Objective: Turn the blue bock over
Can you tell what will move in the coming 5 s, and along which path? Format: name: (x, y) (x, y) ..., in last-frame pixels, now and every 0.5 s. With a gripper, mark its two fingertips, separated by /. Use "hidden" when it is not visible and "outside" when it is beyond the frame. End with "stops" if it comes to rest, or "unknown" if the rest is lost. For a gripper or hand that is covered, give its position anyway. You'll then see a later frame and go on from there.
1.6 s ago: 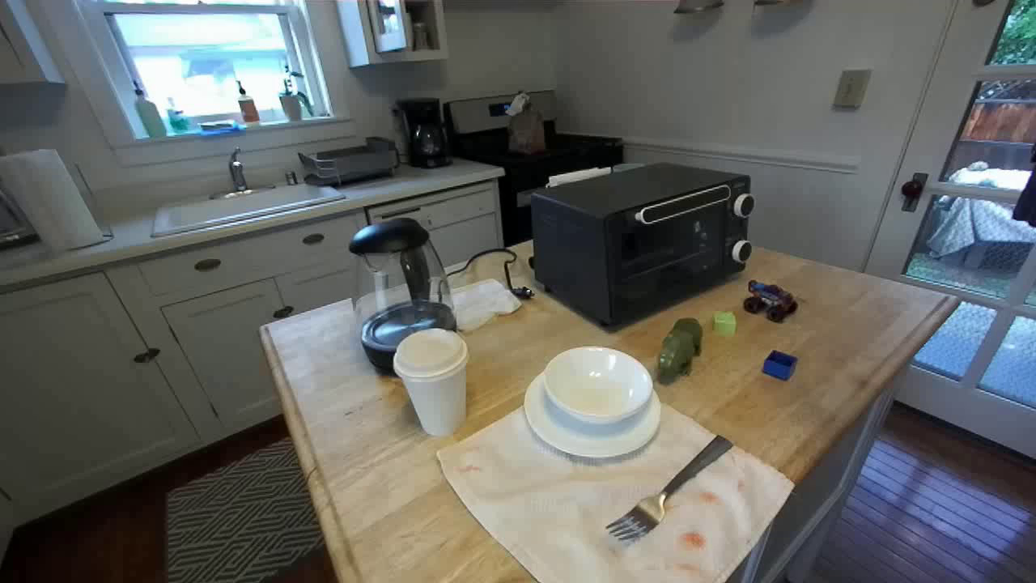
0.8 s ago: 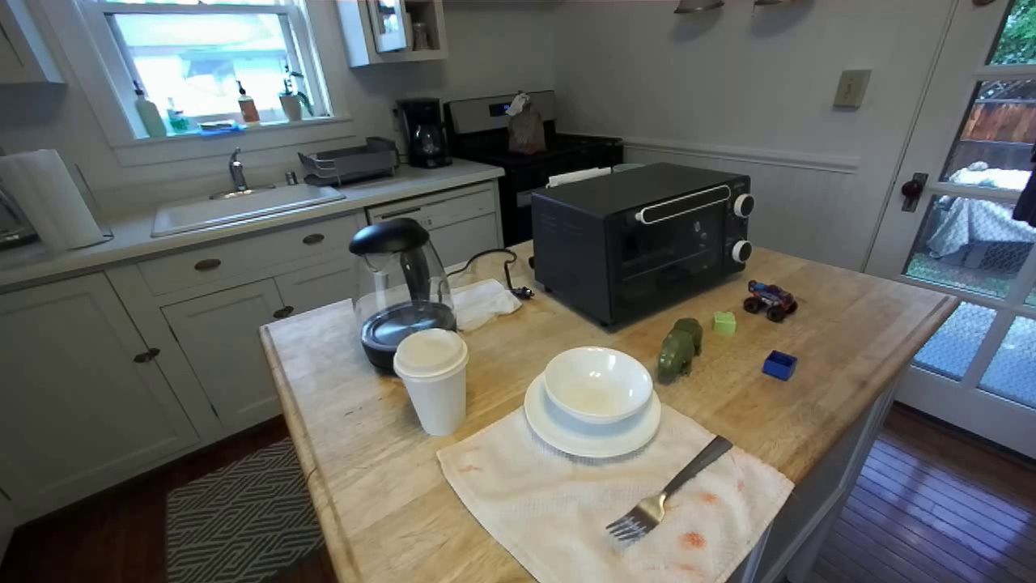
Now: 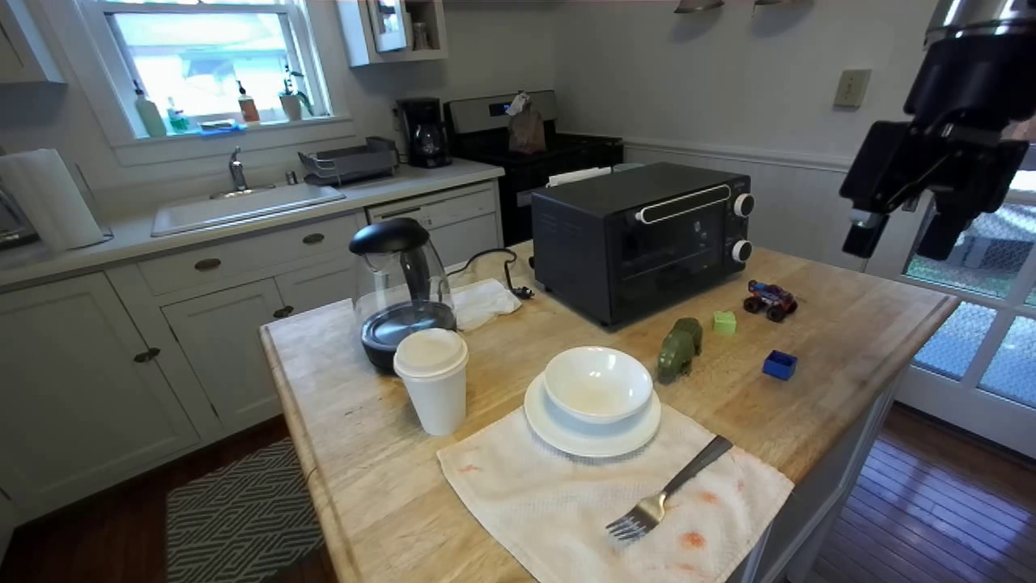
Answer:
gripper: (927, 257)/(857, 256) (896, 304)/(819, 299) (886, 302)/(806, 293) (864, 320)/(785, 305) (855, 337)/(779, 323) (852, 334)/(777, 320) (844, 337)/(772, 319) (844, 363)/(771, 344) (835, 366)/(765, 347) stops

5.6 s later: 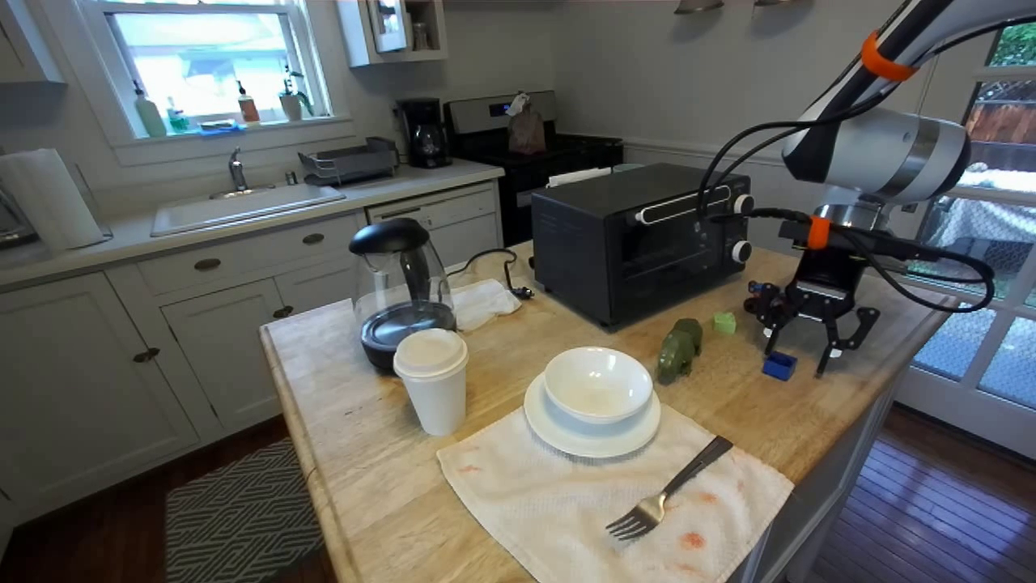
blue toy block: (780, 366) (780, 366) (780, 366) (780, 366) (780, 366) (779, 366) (774, 365) (775, 358) (789, 351) (800, 345) (808, 340)
gripper: (823, 374)/(773, 358) (833, 373)/(772, 355) (839, 377)/(770, 358) (828, 379)/(770, 362) (816, 378)/(768, 364) (800, 374)/(774, 366) (793, 372)/(766, 364) (794, 362)/(767, 355) (812, 354)/(784, 348) (815, 346)/(788, 339) (824, 340)/(797, 334)

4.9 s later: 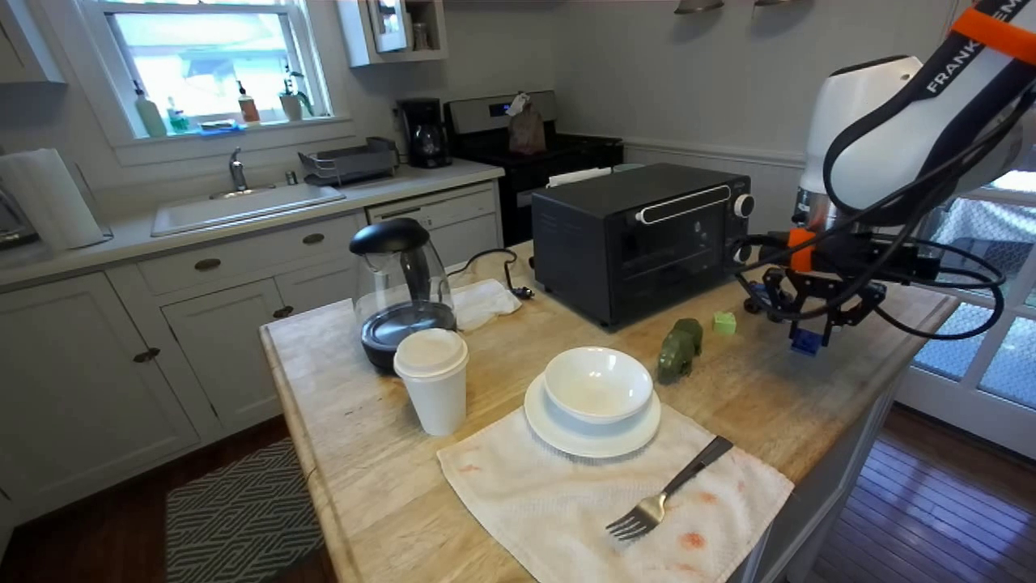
gripper: (822, 342)/(795, 336) (828, 333)/(801, 328) (829, 328)/(802, 323) (825, 334)/(798, 328) (822, 339)/(795, 334) (821, 337)/(794, 332) (827, 340)/(787, 332) (838, 342)/(771, 330) (841, 337)/(774, 330) (834, 343)/(768, 333) (827, 344)/(763, 329)

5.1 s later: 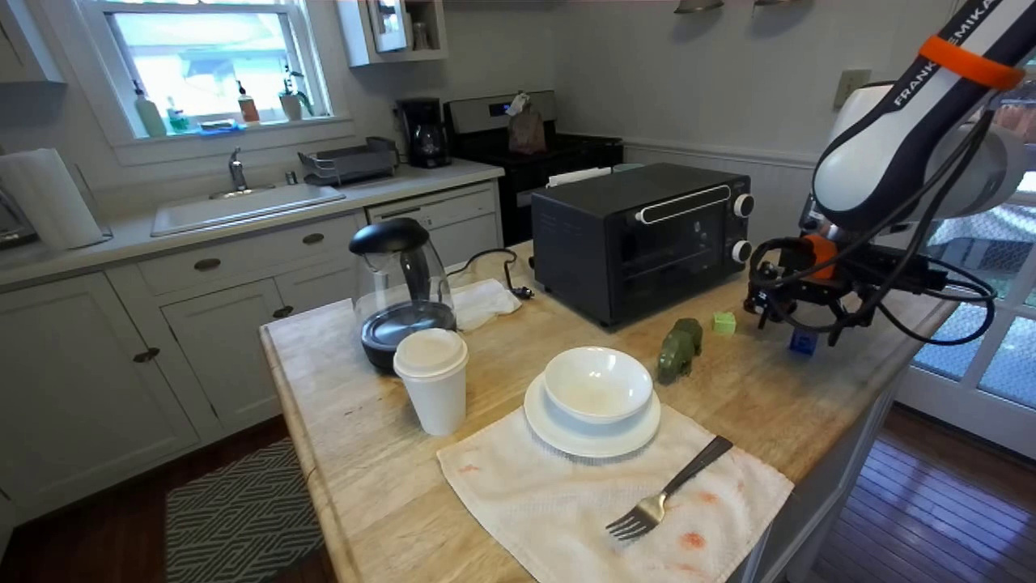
blue toy block: (803, 342) (803, 342) (803, 342) (803, 342) (803, 342) (803, 342) (803, 342) (803, 342) (797, 340) (795, 340) (782, 336)
gripper: (827, 343)/(763, 328) (840, 336)/(776, 320) (851, 339)/(784, 323) (842, 345)/(776, 327) (838, 346)/(773, 329) (834, 347)/(775, 332) (831, 349)/(777, 335) (826, 351)/(778, 338) (816, 349)/(783, 340) (809, 348)/(785, 341) (796, 342)/(772, 335)

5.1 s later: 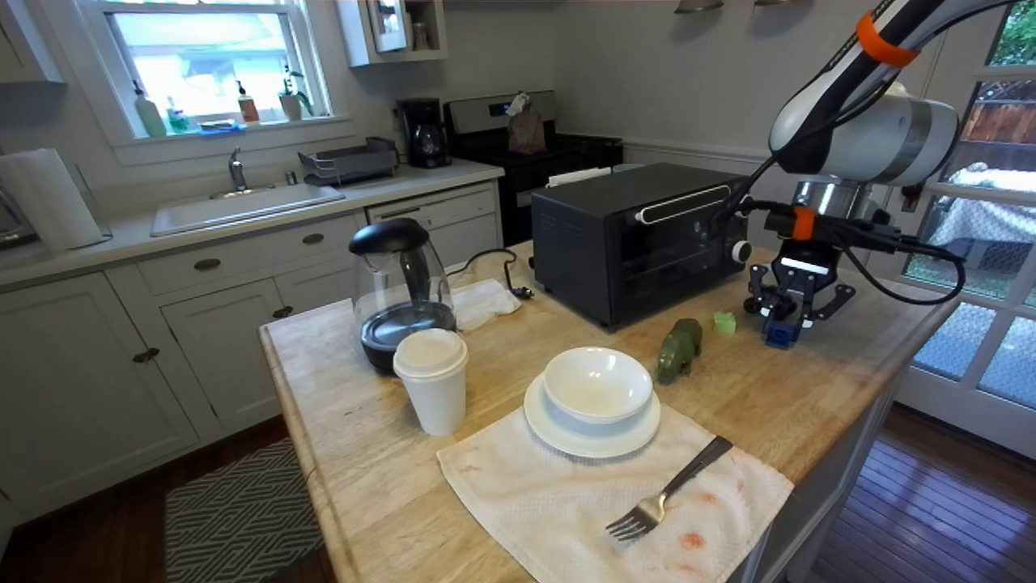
blue toy block: (780, 335) (787, 334) (797, 332) (807, 329) (809, 328) (807, 330) (806, 332) stops
gripper: (794, 341)/(770, 334) (798, 339)/(774, 333) (812, 334)/(788, 328) (821, 330)/(797, 324) (822, 329)/(798, 323) (820, 330)/(795, 325) (820, 330)/(796, 325) (830, 337)/(782, 326) (843, 329)/(777, 316) (857, 306)/(789, 301) (865, 297)/(796, 293)

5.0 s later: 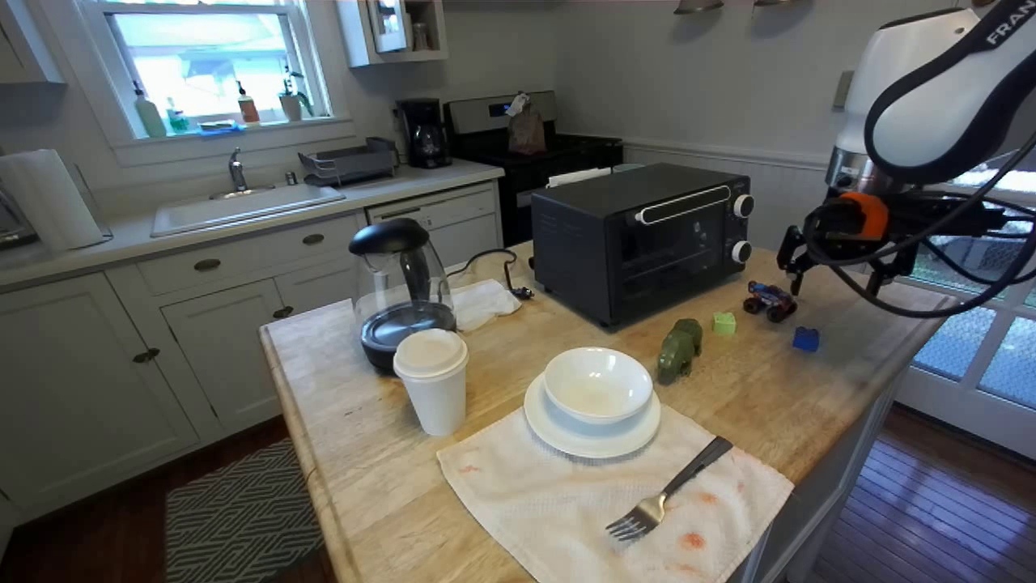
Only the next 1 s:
gripper: (865, 297)/(796, 293) (886, 271)/(817, 271) (888, 251)/(821, 251)

